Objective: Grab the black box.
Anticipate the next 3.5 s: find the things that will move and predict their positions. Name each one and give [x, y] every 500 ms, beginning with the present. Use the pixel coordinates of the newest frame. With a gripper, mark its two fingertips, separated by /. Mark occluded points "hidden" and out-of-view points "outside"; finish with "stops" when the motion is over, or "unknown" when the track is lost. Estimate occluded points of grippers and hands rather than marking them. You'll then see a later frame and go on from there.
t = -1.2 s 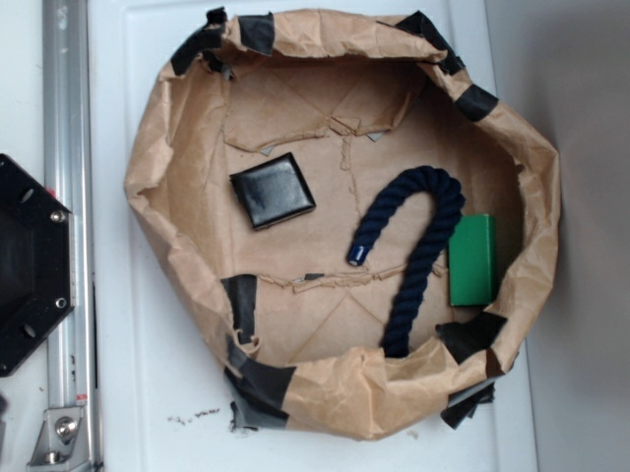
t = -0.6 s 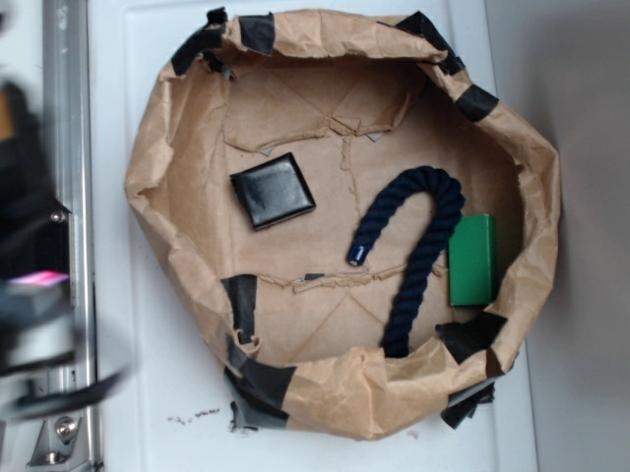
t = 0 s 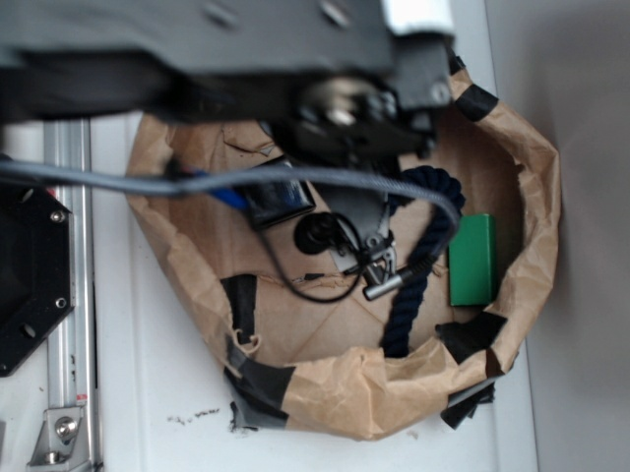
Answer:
black box: [273, 191] [273, 191] hidden hidden hidden [275, 186] [280, 177] hidden
robot gripper: [356, 254]/[307, 110] [300, 268]/[288, 132] [290, 266]/[281, 134] [283, 262]/[273, 137] [284, 240]/[267, 147] [288, 221]/[267, 155] [287, 214]/[276, 144] [333, 228]/[325, 146]

